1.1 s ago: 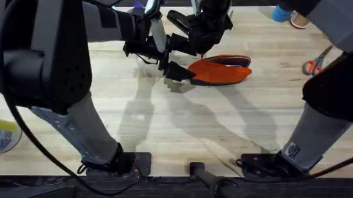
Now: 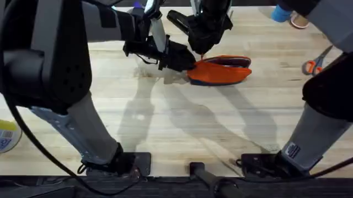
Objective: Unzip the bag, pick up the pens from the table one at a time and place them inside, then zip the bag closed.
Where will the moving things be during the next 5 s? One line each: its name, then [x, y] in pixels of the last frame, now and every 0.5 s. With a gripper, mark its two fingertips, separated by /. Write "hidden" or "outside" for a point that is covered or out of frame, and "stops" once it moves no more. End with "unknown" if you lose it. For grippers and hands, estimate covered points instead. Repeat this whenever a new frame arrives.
robot's right gripper: [201, 51]/[201, 51] [202, 48]/[202, 48] [204, 48]/[204, 48] [210, 54]/[210, 54] [222, 51]/[222, 51] [232, 52]/[233, 52] [241, 51]/[241, 51] [248, 53]/[248, 53] [258, 55]/[258, 55] [269, 53]/[269, 53] [269, 65]/[269, 66]

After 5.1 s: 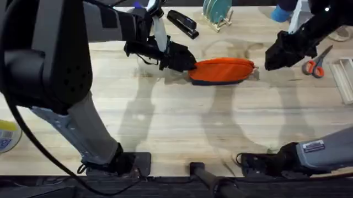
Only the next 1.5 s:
robot's right gripper: [268, 67]/[268, 67] [271, 62]/[278, 64] [271, 54]/[299, 62] [281, 51]/[312, 60]

